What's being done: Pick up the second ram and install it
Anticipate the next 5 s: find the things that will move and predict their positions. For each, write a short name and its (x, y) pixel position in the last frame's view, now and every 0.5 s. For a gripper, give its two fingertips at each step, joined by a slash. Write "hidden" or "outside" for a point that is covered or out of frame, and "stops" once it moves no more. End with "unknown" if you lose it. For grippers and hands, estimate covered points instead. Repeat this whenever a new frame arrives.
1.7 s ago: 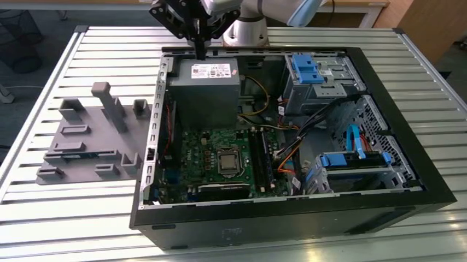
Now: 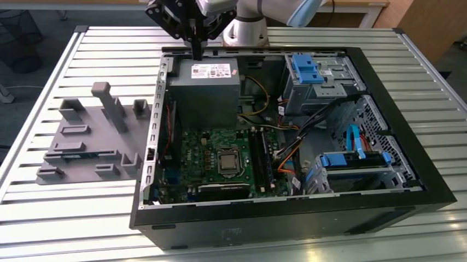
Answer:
gripper: (199, 62)/(199, 62) (198, 62)/(198, 62) (197, 62)/(197, 62) (196, 62)/(196, 62) (195, 62)/(195, 62) (194, 63)/(194, 63) (193, 63)/(193, 63) stops

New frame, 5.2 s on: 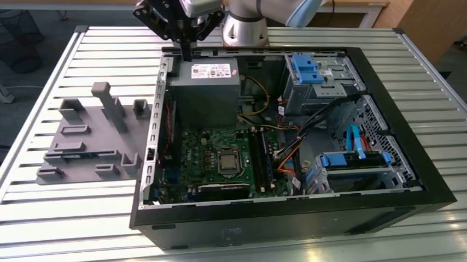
gripper: (189, 63)/(189, 63) (188, 63)/(188, 63) (187, 63)/(187, 63) (186, 63)/(186, 63) (185, 63)/(184, 63) (184, 64)/(183, 64) (183, 64)/(182, 64) (182, 64)/(181, 64) stops

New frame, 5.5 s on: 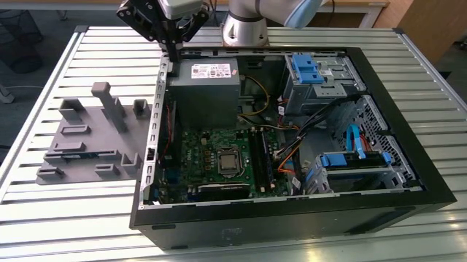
gripper: (177, 64)/(176, 64) (175, 64)/(175, 64) (174, 64)/(174, 64) (172, 64)/(172, 64) (171, 64)/(170, 64) (169, 65)/(168, 65) (167, 65)/(166, 65) (164, 65)/(164, 65) (162, 65)/(161, 65) (159, 65)/(159, 65) (157, 65)/(157, 65)

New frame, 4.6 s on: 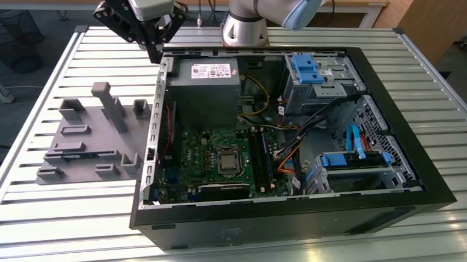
gripper: (159, 65)/(158, 65) (157, 65)/(156, 65) (154, 65)/(154, 65) (152, 65)/(152, 65) (150, 65)/(150, 65) (148, 65)/(148, 65) (146, 65)/(146, 65) stops

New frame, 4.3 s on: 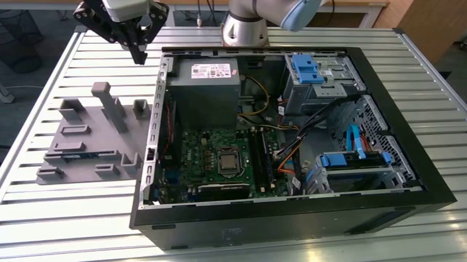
gripper: (143, 66)/(143, 66) (142, 66)/(142, 66) (141, 66)/(141, 66) (141, 66)/(140, 66) (140, 66)/(139, 66) (139, 66)/(139, 66) (138, 66)/(138, 66) (137, 66)/(136, 66) (135, 66)/(134, 66) (132, 67)/(132, 67) (131, 67)/(130, 67)

